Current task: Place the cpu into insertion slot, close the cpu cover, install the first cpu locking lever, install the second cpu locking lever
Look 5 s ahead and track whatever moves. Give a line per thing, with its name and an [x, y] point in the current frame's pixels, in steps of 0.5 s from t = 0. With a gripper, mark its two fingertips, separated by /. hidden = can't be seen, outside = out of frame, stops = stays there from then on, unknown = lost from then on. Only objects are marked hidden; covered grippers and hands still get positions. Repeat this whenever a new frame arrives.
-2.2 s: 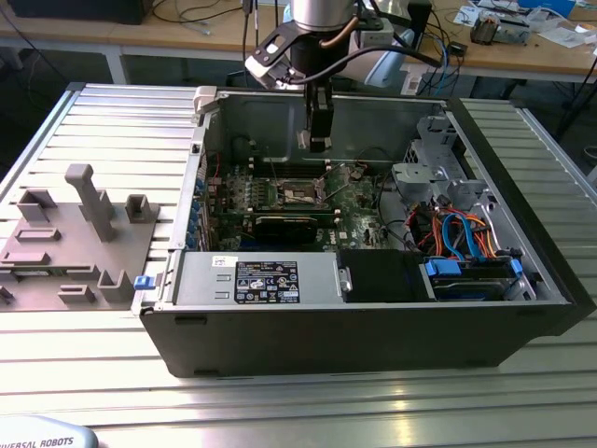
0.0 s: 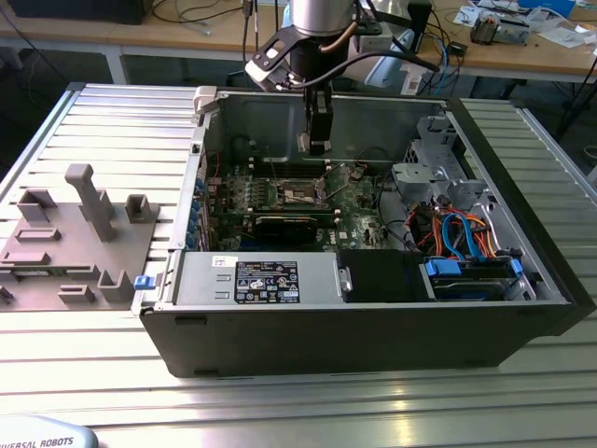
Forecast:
silver cpu chip: [314, 143] [314, 143] [313, 144] [313, 146] [313, 148] [313, 150] stops
gripper: [316, 154]/[313, 137] [316, 155]/[313, 138] [316, 155]/[313, 138] [315, 158]/[313, 141] [315, 162]/[312, 145] stops

